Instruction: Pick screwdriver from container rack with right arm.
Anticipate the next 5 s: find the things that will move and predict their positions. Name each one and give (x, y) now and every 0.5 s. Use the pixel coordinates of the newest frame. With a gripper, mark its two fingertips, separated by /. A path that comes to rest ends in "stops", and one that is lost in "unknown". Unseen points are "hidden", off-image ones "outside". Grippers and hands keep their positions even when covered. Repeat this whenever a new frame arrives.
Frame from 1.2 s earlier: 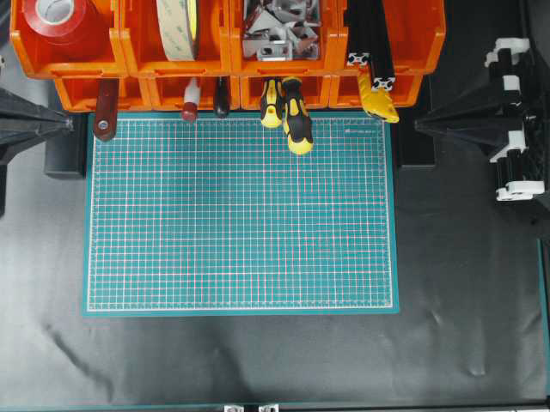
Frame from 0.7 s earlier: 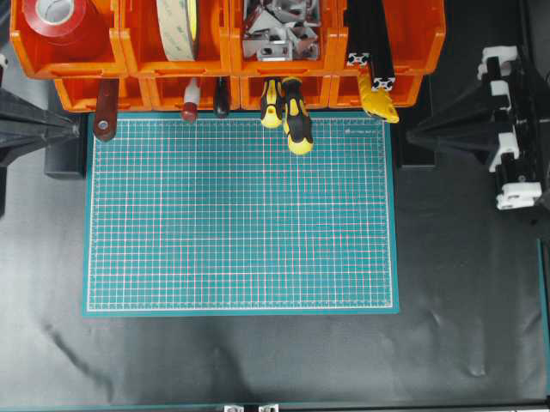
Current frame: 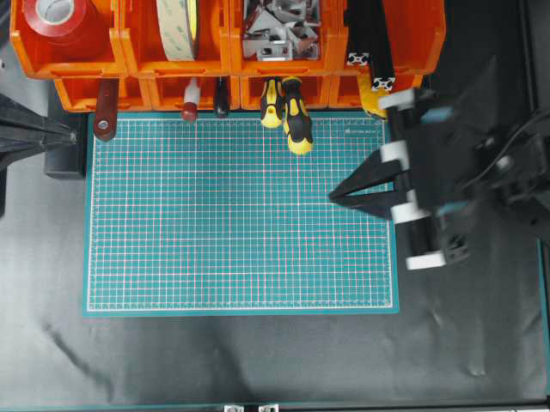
large yellow-black screwdriver: (294, 94) (294, 94) (294, 94) (294, 94) (293, 94) (294, 94) (310, 104) (332, 121) (363, 161) (388, 212) (335, 210)
robot's left gripper: (79, 134)/(78, 141) (80, 135)/(79, 142) (80, 138)/(79, 145) (83, 145)/(82, 152) (82, 146)/(81, 153) (82, 146)/(81, 153) (82, 146)/(81, 153) (82, 146)/(81, 153) (81, 146)/(80, 152) (68, 140)/(67, 147) (59, 137)/(58, 144)
robot's right gripper: (335, 201)/(333, 190) (318, 164)/(318, 154) (326, 187)/(325, 154) (303, 180)/(297, 133) (294, 156)/(290, 109) (295, 145)/(295, 117) (305, 153)/(308, 126) (343, 178)/(348, 155) (389, 218)/(397, 198) (408, 301)/(416, 284) (324, 321)/(317, 308)

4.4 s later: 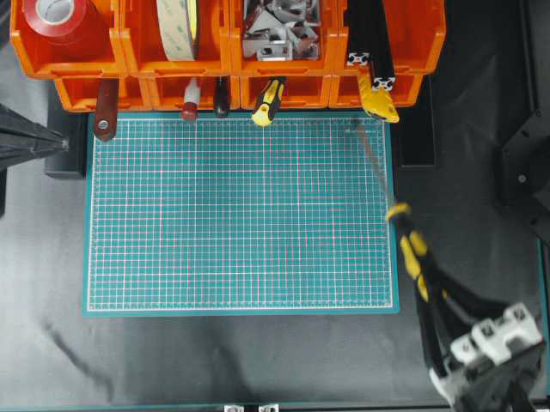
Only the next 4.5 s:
large yellow-black screwdriver: (398, 212) (345, 211) (293, 209) (241, 208) (254, 204) (271, 195) (283, 188) stops
robot's left gripper: (71, 142)/(70, 149) (60, 137)/(59, 144) (55, 137)/(54, 144) (55, 139)/(54, 146) (55, 140)/(54, 147) (54, 140)/(53, 147) (54, 144)/(53, 150) (44, 144)/(43, 151) (38, 143)/(37, 150) (38, 143)/(36, 150)
robot's right gripper: (415, 284)/(424, 268) (343, 336)/(338, 323) (264, 260)/(253, 243) (269, 261)/(257, 243) (282, 280)/(262, 252) (293, 293)/(269, 254) (301, 292)/(305, 232) (345, 242)/(367, 168) (406, 188)/(426, 115) (421, 182)/(436, 112)

